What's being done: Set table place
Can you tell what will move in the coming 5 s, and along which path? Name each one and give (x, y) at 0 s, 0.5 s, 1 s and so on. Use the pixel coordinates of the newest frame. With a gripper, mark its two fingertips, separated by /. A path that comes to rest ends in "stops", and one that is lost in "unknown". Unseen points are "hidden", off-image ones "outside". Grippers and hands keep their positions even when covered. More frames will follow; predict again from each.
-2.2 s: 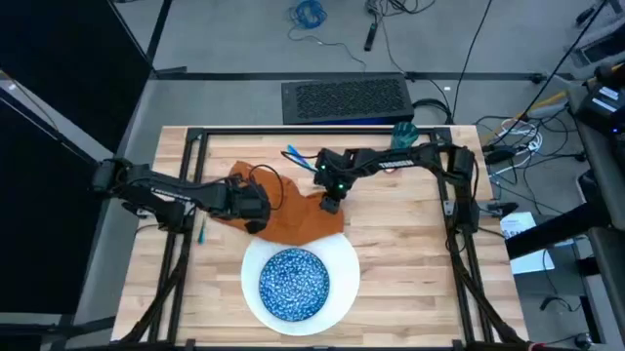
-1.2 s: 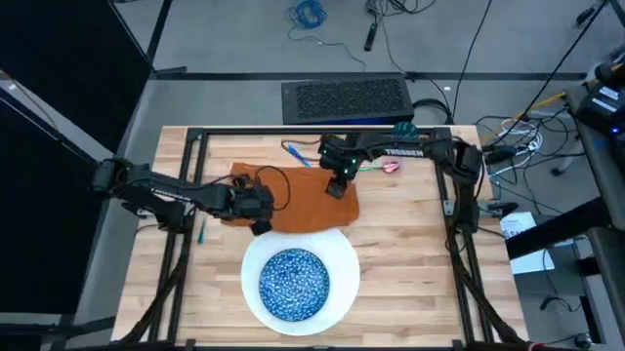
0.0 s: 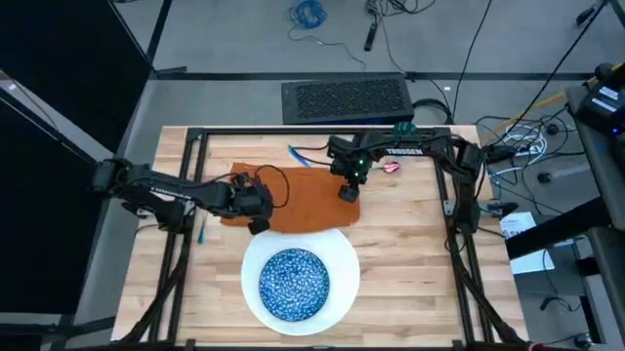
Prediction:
left gripper: (245, 214)/(247, 214) (245, 214)/(247, 214) (245, 214)/(247, 214) (245, 214)/(248, 214) (245, 214)/(256, 211) (247, 202)/(264, 195) (243, 187)/(262, 179) (240, 184)/(258, 175) (241, 183)/(253, 176) (243, 181)/(249, 178) (245, 181)/(247, 180)
right gripper: (344, 186)/(356, 190) (348, 189)/(354, 191) (349, 184)/(351, 185) (345, 169)/(347, 171) (346, 168)/(351, 170) (341, 163)/(353, 167) (333, 173)/(350, 177) (332, 175)/(349, 179) (336, 175)/(349, 178) (341, 176)/(347, 178) (343, 176)/(345, 177)

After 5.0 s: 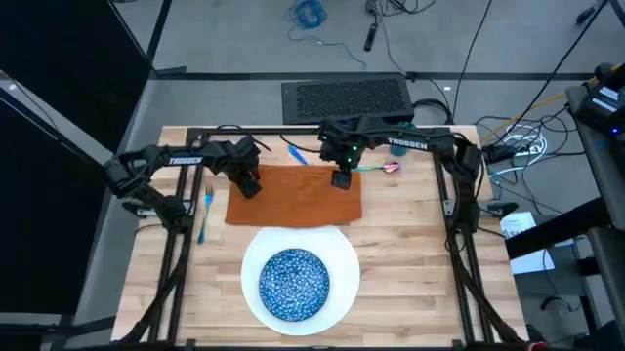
left gripper: (245, 181)/(247, 180) (248, 177)/(250, 176) (244, 175)/(246, 174) (242, 176)/(247, 174) (239, 174)/(251, 168) (256, 196)/(273, 193) (286, 216)/(303, 218) (308, 223)/(318, 216) (320, 228)/(323, 210) stops
right gripper: (343, 176)/(345, 177) (344, 174)/(346, 175) (343, 174)/(345, 175) (343, 174)/(348, 175) (351, 171)/(363, 177) (360, 165)/(373, 174) (364, 162)/(375, 172) (365, 160)/(377, 171) (368, 157)/(379, 168) stops

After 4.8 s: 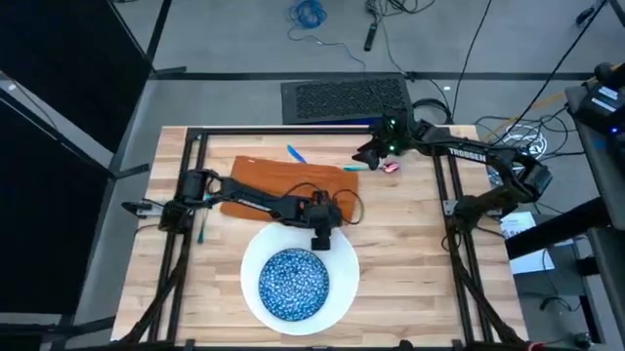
orange cloth napkin: (292, 192) (292, 192) (292, 192) (292, 192) (291, 191) (284, 190) (275, 189) (259, 188) (250, 189) stops
left gripper: (323, 227)/(324, 213) (324, 224)/(325, 215) (325, 221)/(325, 217) (324, 220)/(324, 218) (321, 219)/(321, 217) (307, 213)/(308, 211) (291, 209)/(292, 207) (262, 214)/(263, 212) (243, 219)/(245, 217) (238, 223)/(243, 219) (235, 224)/(246, 214)
right gripper: (368, 156)/(380, 167) (368, 156)/(380, 167) (368, 156)/(380, 167) (368, 156)/(380, 167) (368, 156)/(380, 167) (368, 158)/(380, 168) (367, 161)/(379, 171) (363, 169)/(375, 179) (360, 174)/(372, 184) (358, 175)/(371, 185) (349, 177)/(363, 187)

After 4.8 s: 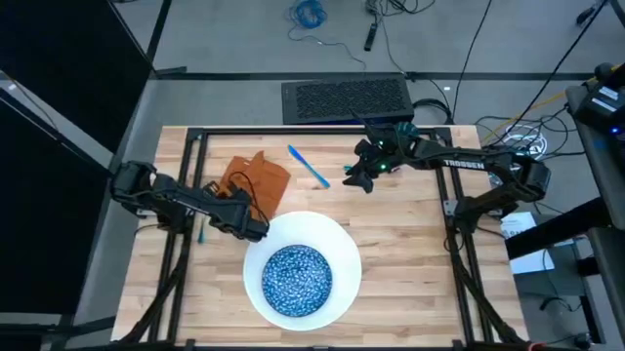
orange cloth napkin: (250, 190) (250, 190) (250, 190) (249, 191) (247, 191) (241, 193) (240, 193) (240, 193) (247, 193) (262, 191) (264, 190)
left gripper: (235, 225)/(243, 217) (235, 221)/(249, 210) (235, 200)/(251, 191) (236, 197)/(250, 190) (236, 195)/(239, 193) (221, 193)/(225, 190) (221, 192)/(229, 186) (221, 191)/(233, 182) (220, 190)/(233, 180) (223, 191)/(237, 182) (241, 200)/(254, 193)
right gripper: (358, 175)/(371, 185) (336, 180)/(350, 190) (294, 180)/(308, 189) (288, 174)/(302, 182) (289, 172)/(303, 181) (289, 173)/(302, 181) (282, 180)/(291, 186) (276, 187)/(281, 190) (282, 189)/(285, 191) (296, 183)/(300, 184) (303, 162)/(313, 166)

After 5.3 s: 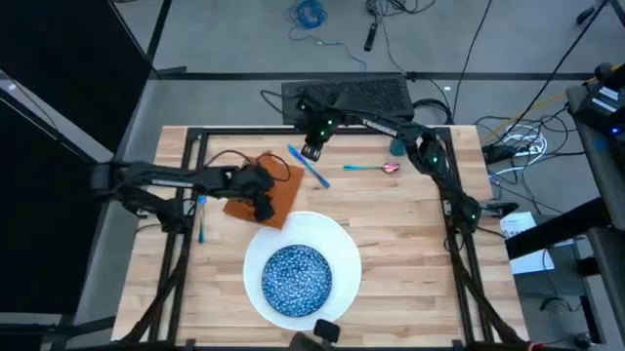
left gripper: (252, 205)/(265, 200) (251, 203)/(256, 201) (240, 203)/(246, 201) (232, 207)/(243, 203) (229, 214)/(243, 206) (235, 215)/(248, 208) (237, 214)/(246, 209) (239, 213)/(244, 210) (236, 215)/(241, 212) (235, 211)/(243, 206) (241, 210)/(247, 205)
right gripper: (307, 149)/(321, 155) (308, 149)/(323, 155) (307, 148)/(322, 154) (299, 158)/(314, 163) (286, 179)/(302, 183) (283, 186)/(297, 189) (286, 189)/(294, 191) stops

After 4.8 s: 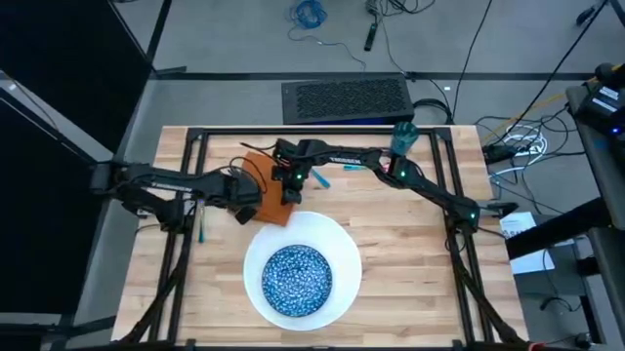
orange cloth napkin: (267, 188) (267, 188) (268, 188) (268, 187) (269, 187) (264, 191) (255, 200) stops
right gripper: (290, 189)/(293, 190) (290, 189)/(293, 190) (291, 189)/(294, 190) (291, 188)/(294, 189) (291, 188)/(294, 189) (290, 186)/(296, 188) (288, 180)/(301, 183) (287, 176)/(301, 180) (282, 173)/(297, 178) (286, 178)/(300, 180) (289, 183)/(304, 182)

